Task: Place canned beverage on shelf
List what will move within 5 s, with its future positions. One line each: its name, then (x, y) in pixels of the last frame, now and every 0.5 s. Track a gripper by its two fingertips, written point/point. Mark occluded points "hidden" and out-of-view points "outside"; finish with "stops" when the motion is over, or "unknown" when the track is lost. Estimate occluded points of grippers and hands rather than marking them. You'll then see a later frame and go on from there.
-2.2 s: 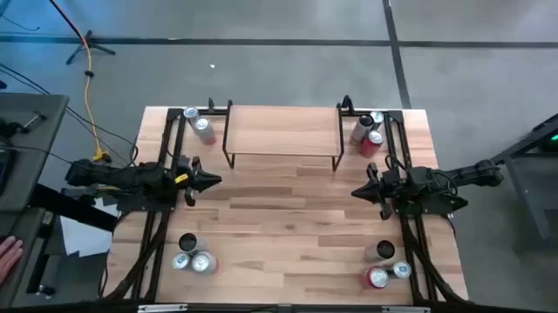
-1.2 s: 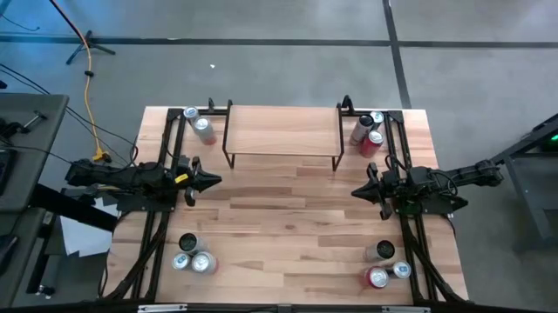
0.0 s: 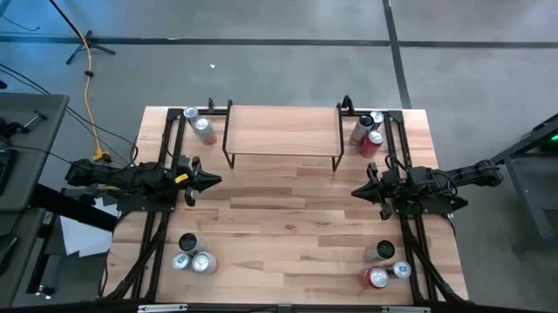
robot's right gripper: (351, 194)/(351, 194) (351, 194)/(351, 194) (351, 194)/(351, 194) (358, 184)/(358, 184) (373, 138)/(373, 138) (369, 129)/(375, 128) (372, 128)/(388, 132) (369, 147)/(385, 143) (372, 138)/(386, 130) (371, 139)/(385, 130) (374, 140)/(391, 129)

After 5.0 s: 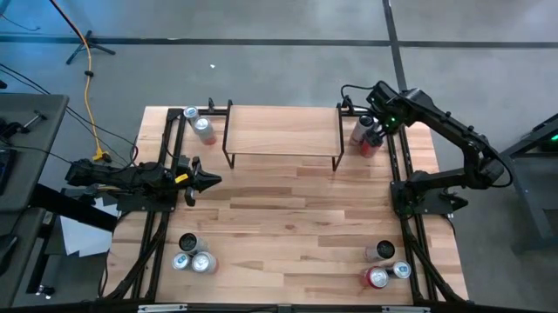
red soda can: (371, 144) (371, 144) (371, 144) (371, 144) (372, 145) (378, 148) (363, 161) (318, 134) (311, 129) stops
robot's left gripper: (221, 180)/(221, 180) (221, 180)/(221, 180) (221, 180)/(221, 180) (221, 180)/(221, 180) (221, 180)/(221, 180) (221, 180)/(221, 180) (221, 180)/(221, 180) (221, 180)/(221, 180) (221, 179)/(221, 179) (214, 163)/(214, 163) (218, 145)/(218, 147)
robot's right gripper: (374, 140)/(391, 129) (368, 143)/(383, 132) (366, 144)/(381, 132) (366, 146)/(380, 134) (368, 145)/(379, 136) (375, 148)/(386, 139) (369, 160)/(377, 152) (324, 135)/(328, 124) (315, 132)/(322, 119) stops

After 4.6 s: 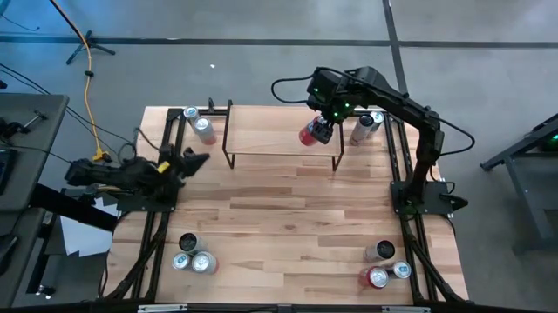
red soda can: (313, 130) (313, 131) (305, 129) (291, 130) (298, 128) (308, 123) (336, 135) (330, 136) (315, 136) (303, 136) (306, 135)
robot's left gripper: (209, 154)/(209, 154) (226, 141)/(227, 145) (266, 132)/(272, 142) (247, 107)/(253, 118) (237, 113)/(244, 124) (257, 120)/(263, 131) (259, 120)/(265, 130) (275, 120)/(281, 130) (290, 123)/(295, 133) (288, 128)/(291, 137) (292, 135)/(292, 136)
robot's right gripper: (317, 134)/(325, 121) (316, 134)/(325, 122) (316, 135)/(324, 122) (295, 133)/(303, 121) (293, 135)/(302, 122) (314, 127)/(324, 114) (339, 137)/(350, 126) (330, 140)/(340, 128) (315, 138)/(325, 127) (305, 139)/(314, 127) (306, 139)/(315, 127)

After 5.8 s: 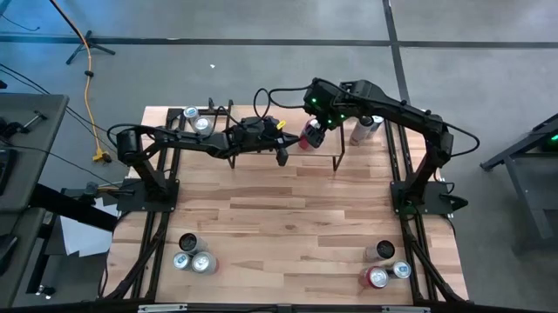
robot's left gripper: (298, 138)/(298, 138) (298, 141)/(298, 141) (298, 141)/(298, 141) (296, 135)/(296, 135) (284, 112)/(284, 112) (268, 98)/(268, 98) (268, 98)/(268, 98) (266, 96)/(266, 96) (250, 90)/(250, 90) (234, 103)/(234, 103) (225, 104)/(225, 104)
robot's right gripper: (308, 136)/(318, 123) (307, 135)/(317, 122) (306, 133)/(317, 120) (307, 133)/(317, 120) (305, 135)/(313, 120) (303, 136)/(311, 121) (302, 140)/(310, 123) (303, 141)/(312, 121) (313, 127)/(322, 107) (320, 135)/(329, 116) (314, 164)/(325, 150)

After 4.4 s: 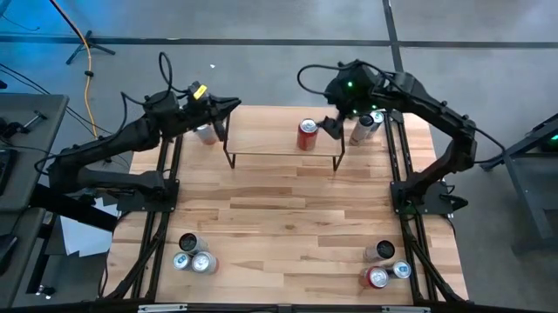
red soda can: (307, 135) (307, 135) (307, 135) (307, 135) (308, 133) (312, 130) (318, 119) (325, 110) stops
robot's left gripper: (237, 100)/(237, 100) (225, 104)/(225, 104) (225, 104)/(225, 104) (225, 104)/(225, 104) (225, 104)/(225, 104) (225, 106)/(225, 106) (225, 106)/(225, 106) (224, 103)/(224, 103) stops
robot's right gripper: (317, 127)/(327, 107) (317, 163)/(326, 149) (306, 148)/(327, 139) (296, 140)/(318, 133) (295, 131)/(316, 126) (298, 132)/(312, 126) (310, 120)/(320, 108) (317, 114)/(321, 102) (314, 121)/(317, 108) (315, 117)/(320, 104) (315, 115)/(322, 102)

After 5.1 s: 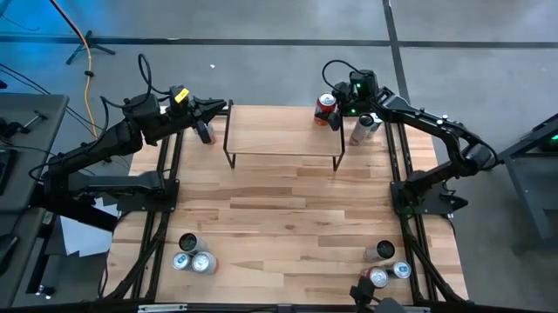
robot's right gripper: (315, 115)/(322, 102) (316, 118)/(324, 103) (329, 120)/(337, 103) (342, 133)/(352, 122) (328, 124)/(350, 117) (313, 117)/(336, 116) (314, 105)/(336, 106) (316, 100)/(336, 102) (312, 103)/(327, 102) (312, 106)/(321, 95) (314, 111)/(318, 100)

